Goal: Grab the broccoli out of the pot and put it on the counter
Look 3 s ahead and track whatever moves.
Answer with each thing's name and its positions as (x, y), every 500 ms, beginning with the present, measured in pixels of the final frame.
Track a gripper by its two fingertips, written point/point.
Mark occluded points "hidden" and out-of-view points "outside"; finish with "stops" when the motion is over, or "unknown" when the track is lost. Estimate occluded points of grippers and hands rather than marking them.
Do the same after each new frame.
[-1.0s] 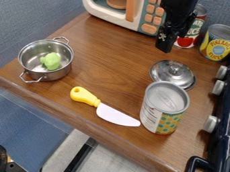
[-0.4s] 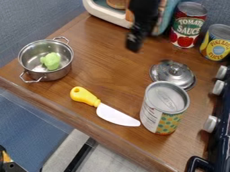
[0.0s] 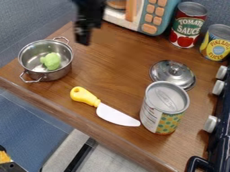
green toy broccoli: (51, 61) (51, 61) (51, 61) (51, 61) (64, 54) (80, 45) (101, 56)
black robot gripper: (83, 43)/(96, 27) (46, 54)/(62, 37) (37, 67)/(52, 50) (44, 70)/(57, 56) (57, 65)/(69, 50) (71, 58)/(83, 42) (92, 68)/(105, 52)

